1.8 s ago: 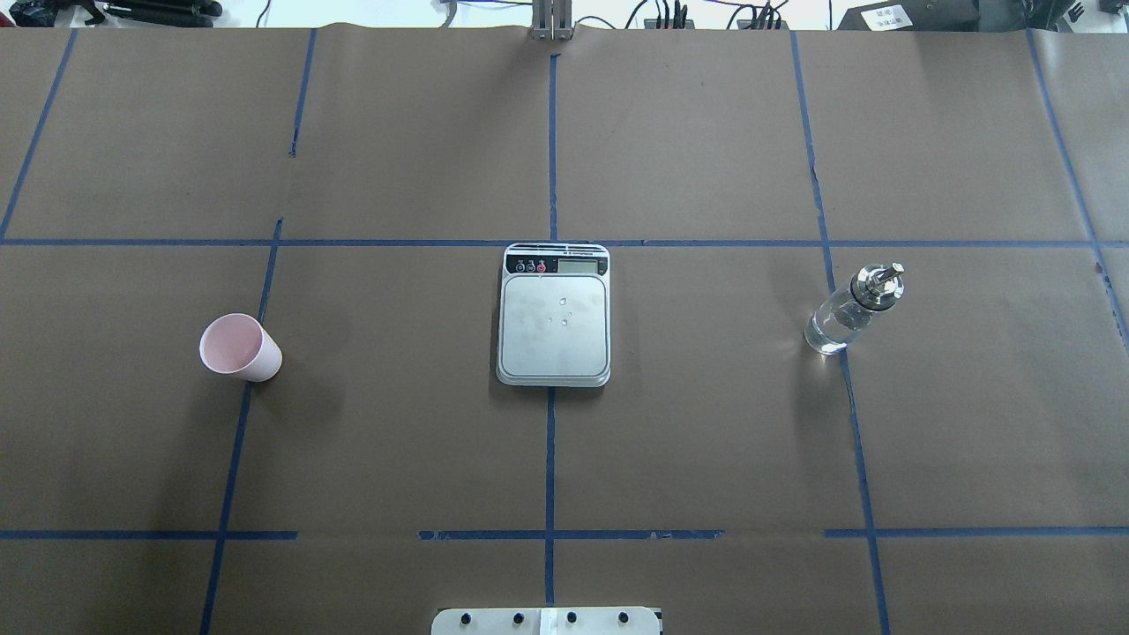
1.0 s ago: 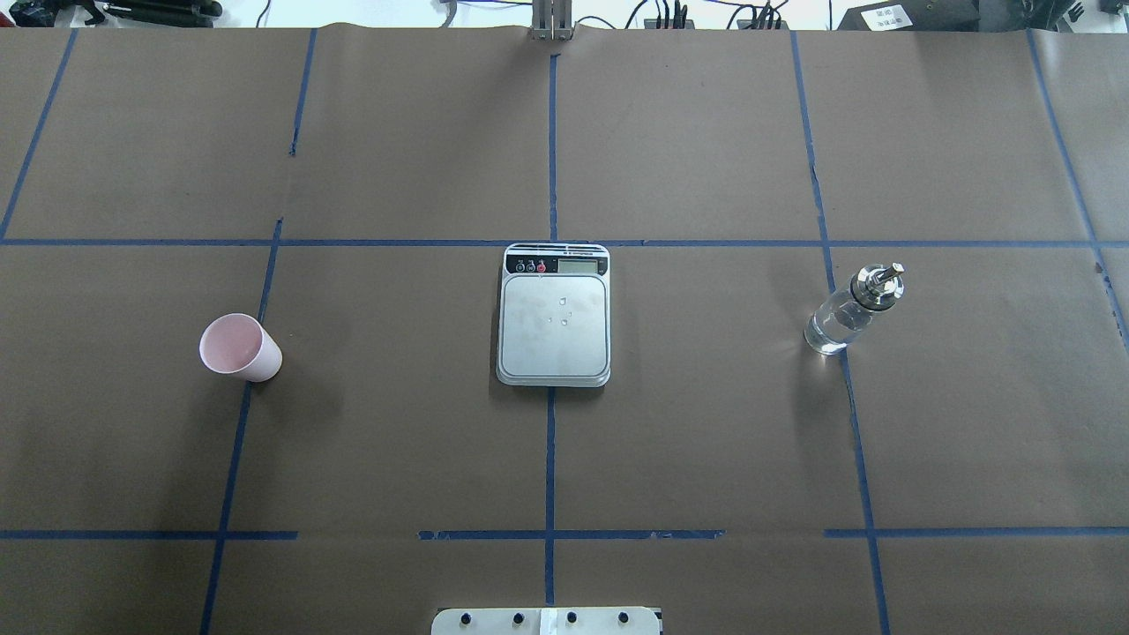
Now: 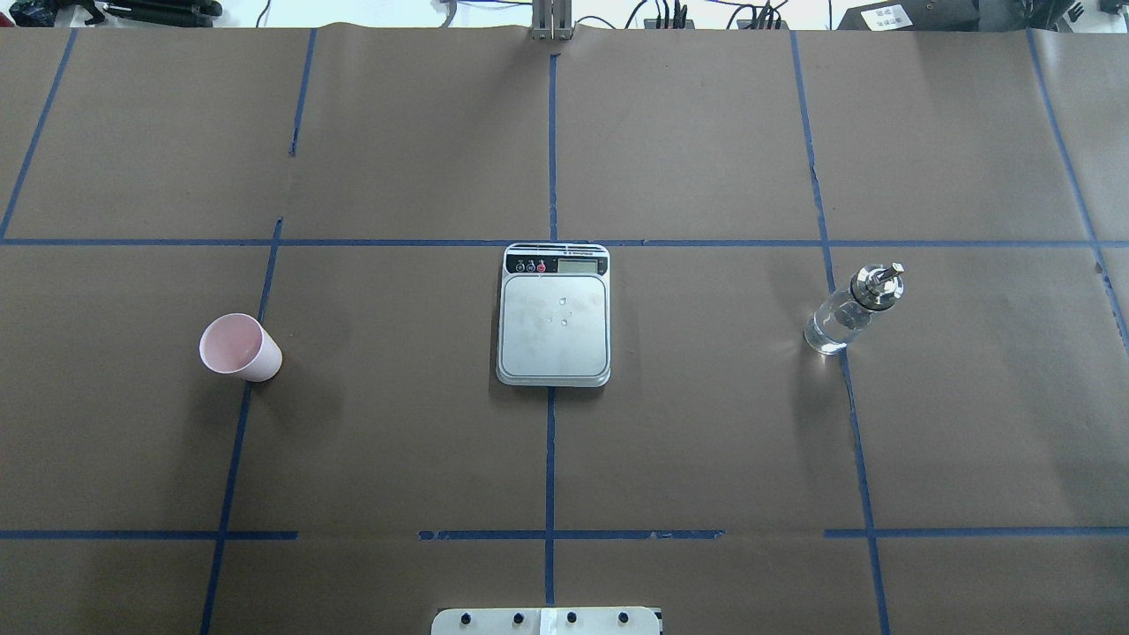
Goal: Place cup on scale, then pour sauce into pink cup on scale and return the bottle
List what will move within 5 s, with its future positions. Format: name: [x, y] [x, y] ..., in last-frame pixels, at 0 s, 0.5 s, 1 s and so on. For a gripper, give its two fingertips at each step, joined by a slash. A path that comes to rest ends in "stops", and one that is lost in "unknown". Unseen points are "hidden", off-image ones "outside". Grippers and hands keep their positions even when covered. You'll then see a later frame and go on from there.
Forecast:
pink cup: [240, 347] [240, 347] [240, 347] [240, 347] [240, 347] [251, 346] [266, 345] [300, 338] [412, 307] [524, 276] [542, 280]
left gripper: outside outside [155, 235]/[155, 245] [196, 298]/[195, 307] [215, 326]/[208, 334] [227, 332]/[219, 339] [239, 333]/[230, 340] [271, 327]/[262, 334] [389, 294]/[379, 301] [507, 260]/[497, 267] [526, 264]/[516, 270]

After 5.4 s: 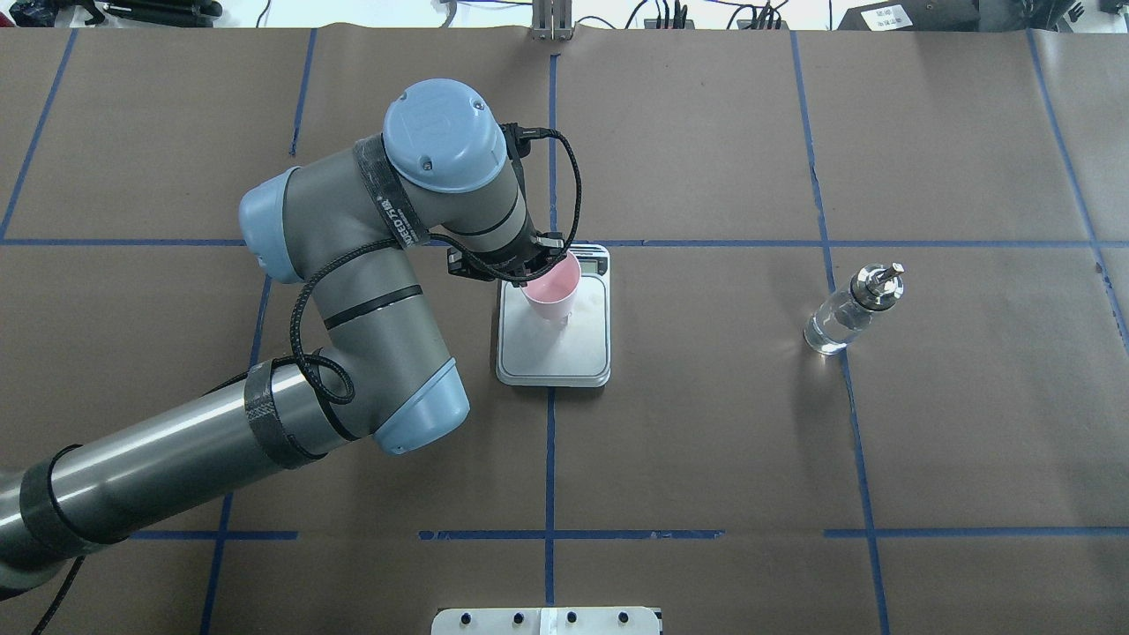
left gripper: [534, 270]/[524, 275] [534, 275]/[522, 280] [533, 281]/[521, 284] [477, 269]/[464, 276] [258, 193]/[249, 202] outside outside outside outside outside outside
right gripper: outside outside outside outside [1103, 233]/[1126, 228] [1008, 257]/[1038, 251] [931, 302]/[957, 304] [891, 348]/[917, 358] [873, 360]/[949, 356] stops

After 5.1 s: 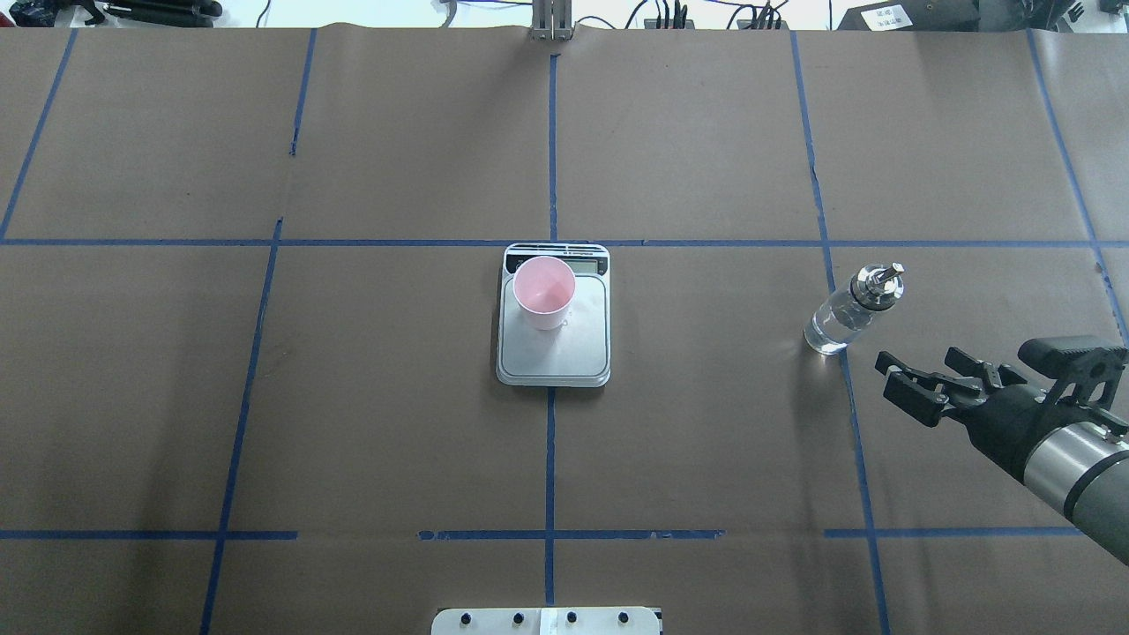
right gripper: [878, 360]/[949, 355] [859, 366]/[930, 358] [837, 371]/[909, 360] [816, 371]/[887, 358] [811, 366]/[882, 352] [817, 351]/[888, 339] [799, 331]/[872, 324] [803, 321]/[877, 318] [808, 314]/[880, 312] stops

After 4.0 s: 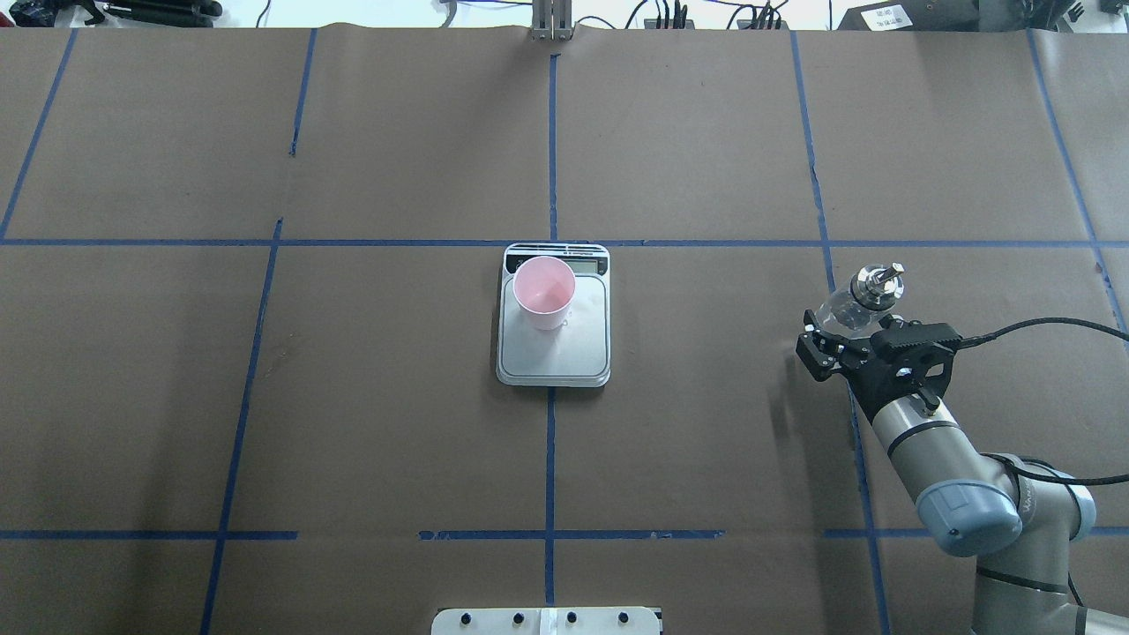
clear glass bottle with metal spout: [852, 310] [852, 310] [852, 310] [852, 310] [850, 308] [848, 306] [849, 301] [854, 296] [848, 292] [821, 289] [768, 283]
right gripper: [808, 314]/[880, 312] [807, 311]/[880, 311] [807, 308]/[879, 310] [806, 306]/[879, 309] [806, 300]/[876, 305] [806, 293]/[874, 300] [811, 286]/[876, 296] [817, 279]/[880, 291] [810, 273]/[880, 284] [786, 272]/[857, 277] [736, 281]/[797, 259]

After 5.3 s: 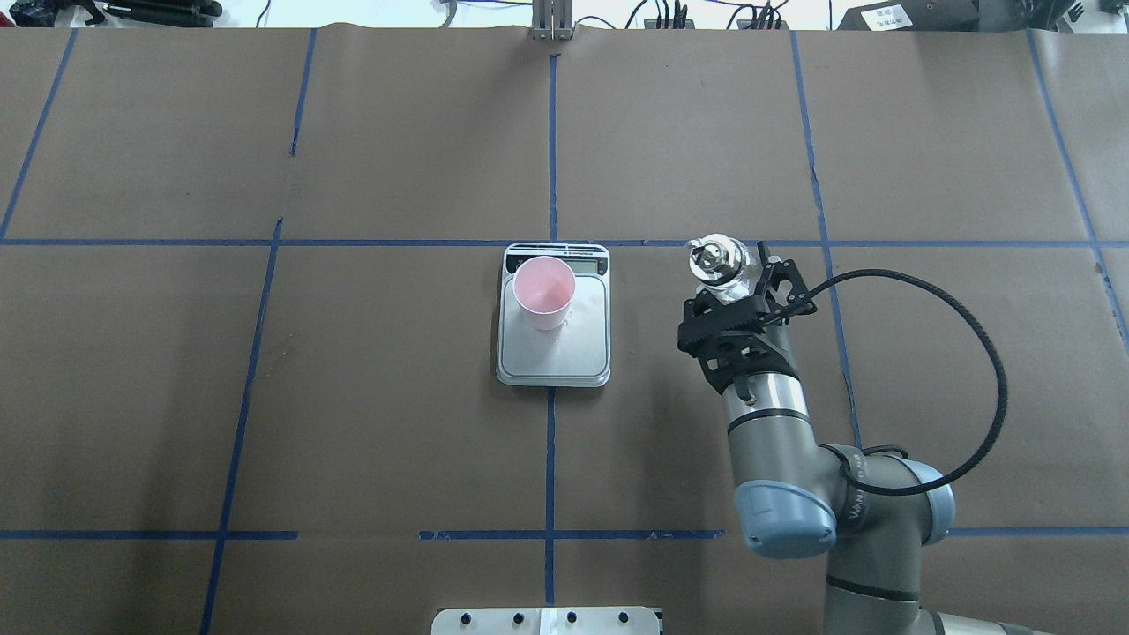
clear glass bottle with metal spout: [737, 279] [715, 265] [692, 252] [687, 242] [686, 238] [684, 235] [683, 231] [683, 228] [686, 217] stops
right gripper: [707, 288]/[762, 247] [695, 277]/[738, 234] [683, 267]/[714, 221] [683, 260]/[709, 208] [684, 255]/[707, 201] [684, 251]/[702, 196] [682, 247]/[699, 193] [681, 244]/[695, 189] [684, 233]/[697, 178] stops

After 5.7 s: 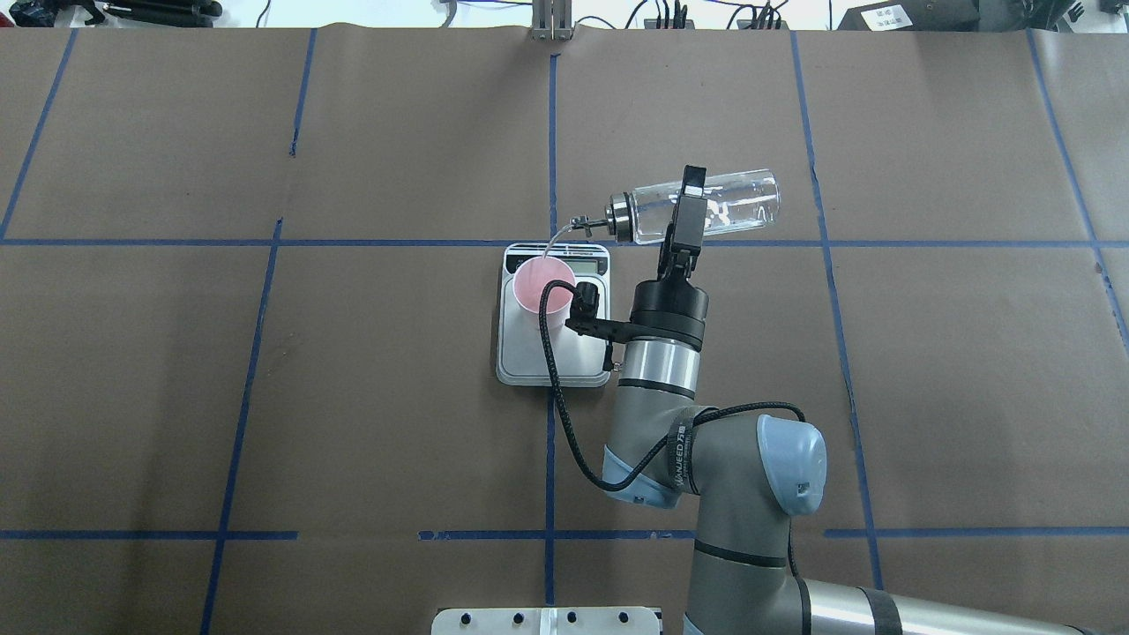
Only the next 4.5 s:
clear glass bottle with metal spout: [686, 206] [685, 206] [685, 205] [684, 204] [687, 204] [686, 214] [679, 234] [667, 255] [654, 273] [654, 286]
right gripper: [684, 224]/[695, 169] [684, 223]/[694, 168] [683, 223]/[694, 167] [683, 221]/[693, 165] [685, 221]/[696, 165] [682, 231]/[697, 175] [673, 251]/[693, 196] [656, 270]/[686, 217] [634, 286]/[678, 236] [620, 295]/[680, 251]

